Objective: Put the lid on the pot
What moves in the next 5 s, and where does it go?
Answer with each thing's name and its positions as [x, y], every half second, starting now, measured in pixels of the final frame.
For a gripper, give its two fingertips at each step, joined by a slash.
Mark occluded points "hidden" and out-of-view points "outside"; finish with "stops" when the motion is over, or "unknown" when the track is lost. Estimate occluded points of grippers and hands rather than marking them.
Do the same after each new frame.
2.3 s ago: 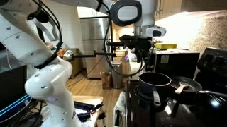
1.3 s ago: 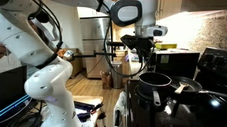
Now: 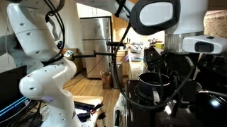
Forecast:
gripper: [182, 107]/[173, 91] outside/[192, 109] outside/[195, 112] outside outside outside outside outside outside outside outside

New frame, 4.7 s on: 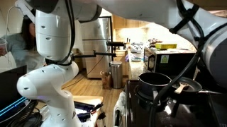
glass lid: hidden hidden [223, 126] [223, 115] [222, 103] [220, 97] [210, 82] [194, 70] [188, 73] [171, 71] [160, 70]
gripper: outside outside outside outside outside outside [215, 72]/[201, 67] [193, 61]/[182, 58] [188, 66]/[179, 63] [171, 64]/[163, 61] [161, 65]/[154, 62]

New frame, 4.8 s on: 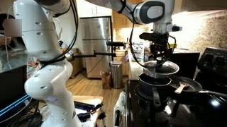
glass lid: [161, 68] [159, 71] [156, 73] [154, 75] [154, 76] [154, 76] [154, 76] [155, 77] [156, 78] stops
gripper: [162, 64]/[156, 61] [161, 66]/[154, 63] [157, 70]/[151, 67] [155, 70]/[149, 67] [156, 71]/[149, 68] [156, 72]/[150, 68] [156, 71]/[150, 68] [156, 71]/[150, 69] [158, 74]/[151, 71] [159, 75]/[152, 72] [160, 75]/[152, 71]

